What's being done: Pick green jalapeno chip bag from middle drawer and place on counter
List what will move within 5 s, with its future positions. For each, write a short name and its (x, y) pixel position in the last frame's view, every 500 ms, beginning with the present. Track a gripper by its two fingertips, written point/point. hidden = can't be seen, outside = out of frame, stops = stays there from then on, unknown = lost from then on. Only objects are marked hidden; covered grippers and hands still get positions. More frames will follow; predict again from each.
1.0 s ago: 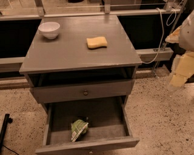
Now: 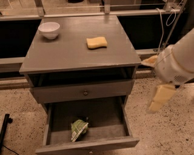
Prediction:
green jalapeno chip bag: (79, 129) (79, 129) (79, 129) (79, 129) (79, 129) (79, 129) (79, 129) (79, 129) (79, 129) (78, 127) (80, 117)
robot gripper: (142, 63)/(149, 112) (133, 72)/(143, 120) (122, 79)/(129, 126) (106, 88)/(112, 133) (94, 90)/(102, 134) (87, 100)/(94, 138) (84, 106)/(89, 141) (83, 110)/(85, 142) (80, 116)/(81, 136) (78, 119)/(79, 130) (82, 113)/(82, 123)

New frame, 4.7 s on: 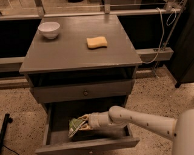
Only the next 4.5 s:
green jalapeno chip bag: (77, 126) (82, 113) (88, 97) (96, 77) (100, 55) (99, 44) (102, 40) (105, 41) (102, 42) (102, 42)
yellow sponge: (97, 42) (97, 42) (97, 42) (97, 42) (97, 42) (97, 42) (100, 41) (103, 39) stops
robot gripper: (77, 119)/(78, 129) (85, 110)/(84, 119) (92, 96)/(91, 105) (100, 76)/(99, 86) (105, 52)/(105, 64) (104, 38)/(103, 48) (105, 35)/(104, 45) (105, 35)/(106, 50) (104, 27)/(108, 59) (107, 24)/(113, 60)

